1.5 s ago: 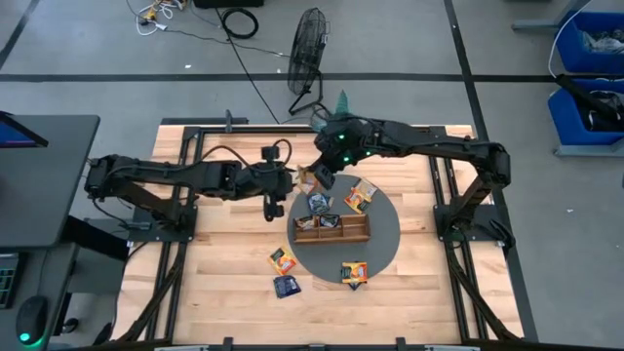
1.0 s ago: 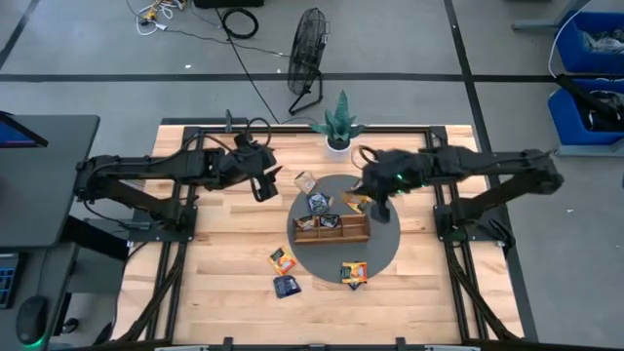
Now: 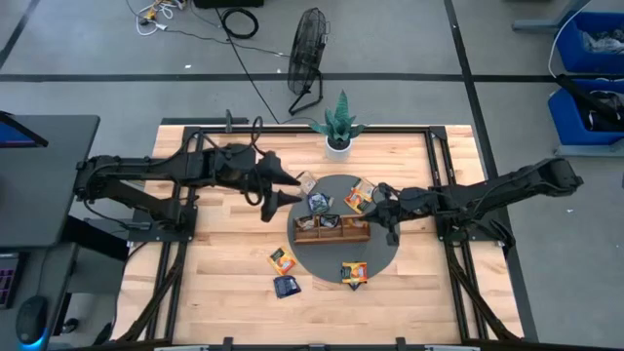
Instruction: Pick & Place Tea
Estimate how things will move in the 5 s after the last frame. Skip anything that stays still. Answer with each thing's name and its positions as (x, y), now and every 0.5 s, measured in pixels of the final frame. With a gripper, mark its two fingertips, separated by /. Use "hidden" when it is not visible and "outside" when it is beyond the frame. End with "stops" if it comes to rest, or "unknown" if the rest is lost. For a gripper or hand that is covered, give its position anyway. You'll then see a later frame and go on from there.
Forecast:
robot's left gripper: (301, 186)/(302, 201) (304, 205)/(303, 220) (306, 208)/(306, 222) (306, 208)/(306, 222) (301, 209)/(302, 224) (283, 204)/(286, 217) (270, 235)/(271, 250) (276, 238)/(277, 258) (273, 247)/(277, 266) (270, 245)/(274, 260) (270, 248)/(271, 256)
robot's right gripper: (361, 220)/(361, 220) (359, 217)/(359, 217) (355, 219)/(355, 219) (355, 222)/(355, 217) (358, 214)/(358, 200) (366, 193)/(368, 179) (365, 198)/(368, 185) (361, 201)/(364, 188) stops

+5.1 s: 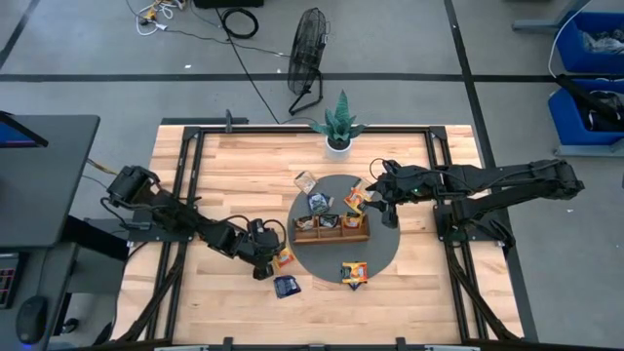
yellow-orange tea packet: (282, 257) (284, 242) (287, 226) (297, 216) (308, 207) (314, 200) (315, 199) (316, 197) (317, 196) (318, 194) (324, 198)
robot's left gripper: (270, 250)/(271, 255) (263, 252)/(263, 252) (280, 219)/(280, 219) (304, 197)/(304, 197) (311, 192)/(311, 192) (314, 189)/(314, 189) (314, 187)/(314, 187) (317, 187)/(317, 188) (317, 185)/(317, 186) (316, 182)/(316, 183) (312, 178)/(312, 187)
robot's right gripper: (364, 203)/(366, 190) (362, 202)/(364, 189) (354, 199)/(356, 186) (350, 195)/(351, 186) (328, 187)/(331, 178) (321, 189)/(324, 181) (321, 192)/(324, 184) (320, 188)/(324, 181) (323, 191)/(325, 184) (323, 184)/(323, 184) (326, 178)/(326, 178)

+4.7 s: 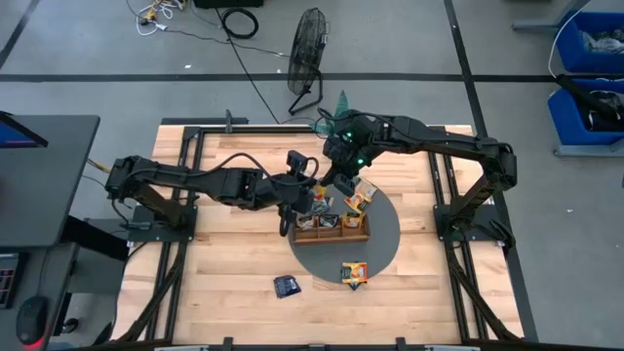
yellow-orange tea packet: (318, 193) (329, 201) (339, 210) (350, 218) stops
robot's left gripper: (316, 180)/(315, 183) (306, 178)/(305, 190) (298, 179)/(299, 192) stops
robot's right gripper: (322, 183)/(322, 183) (334, 180)/(334, 180) (352, 201)/(352, 201) (355, 214)/(355, 214) (358, 215)/(358, 215) (358, 215)/(357, 209) (358, 216)/(357, 209) (356, 216)/(355, 208) (355, 216)/(355, 209) (353, 215)/(353, 214) (355, 211)/(355, 211)

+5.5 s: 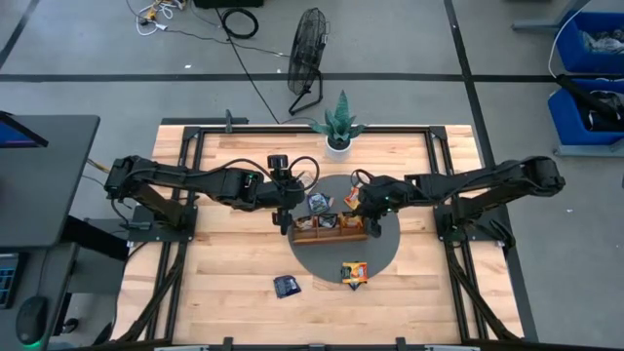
dark blue tea packet: (287, 286) (287, 286) (287, 286) (287, 286) (287, 286) (287, 286) (287, 286) (286, 285) (284, 285) hidden (348, 225)
robot's left gripper: (298, 179)/(299, 191) (298, 179)/(299, 191) (298, 182)/(299, 194) (299, 192)/(300, 204) (315, 212)/(315, 224) (292, 256)/(291, 268) (285, 266)/(288, 284) (284, 275)/(286, 291) (278, 278)/(279, 282) (294, 263)/(294, 263) (338, 216)/(338, 216)
robot's right gripper: (353, 213)/(353, 213) (355, 216)/(355, 213) (355, 211)/(357, 202) (371, 202)/(373, 194) (383, 221)/(386, 215) (392, 227)/(395, 220) (388, 237)/(390, 230) (385, 241)/(386, 234) (384, 239)/(385, 232) (384, 239)/(385, 232) (377, 242)/(378, 235)

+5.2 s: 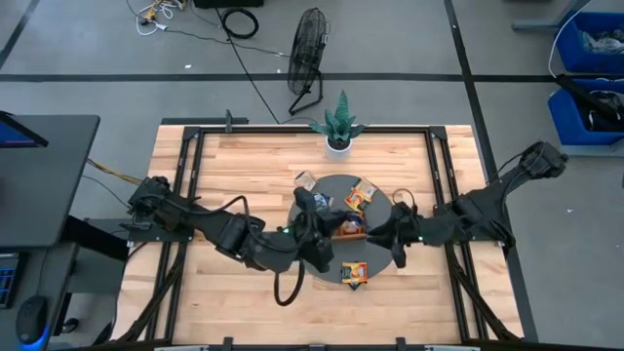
dark blue tea packet: (348, 225) (357, 231) (368, 236) (378, 231) (382, 226) (384, 221) (384, 220) (381, 220) (370, 218) (356, 209) (350, 195)
robot's left gripper: (349, 213)/(349, 213) (348, 224)/(348, 224) (359, 226)/(359, 226) (371, 218)/(371, 218) (375, 213)/(375, 213) (376, 206)/(376, 207) (376, 206)/(376, 206) (376, 207)/(376, 207) (359, 193)/(362, 202) (342, 176)/(350, 187) (333, 180)/(342, 188)
robot's right gripper: (367, 239)/(368, 233) (356, 227)/(354, 222) (371, 216)/(366, 216) (380, 212)/(364, 213) (387, 213)/(368, 213) (393, 211)/(374, 211) (389, 212)/(377, 212) (380, 213)/(380, 213) (378, 213)/(378, 213) (349, 205)/(349, 205) (356, 186)/(356, 186)

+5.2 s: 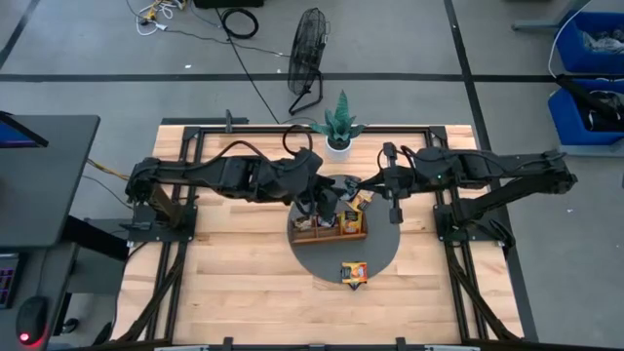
dark blue tea packet: (349, 189) (348, 189) (348, 192) (348, 194) (347, 193) (343, 194) (341, 195) (339, 193) (332, 200) (323, 213) (321, 216)
robot's left gripper: (335, 182)/(346, 191) (335, 179)/(348, 191) (341, 182)/(348, 190) (345, 189)/(345, 190) (342, 192)/(342, 192) (341, 191)/(341, 191) (339, 193)/(339, 193) (330, 193)/(331, 196) (295, 185)/(299, 190) (286, 188)/(289, 192) (276, 181)/(279, 185)
robot's right gripper: (356, 186)/(356, 186) (355, 188)/(355, 188) (357, 190)/(357, 190) (358, 193)/(357, 189) (364, 194)/(363, 179) (354, 196)/(351, 180) (349, 194)/(347, 186) (348, 188)/(348, 188) (343, 200)/(343, 200) (335, 220)/(335, 220) (328, 221)/(328, 221)

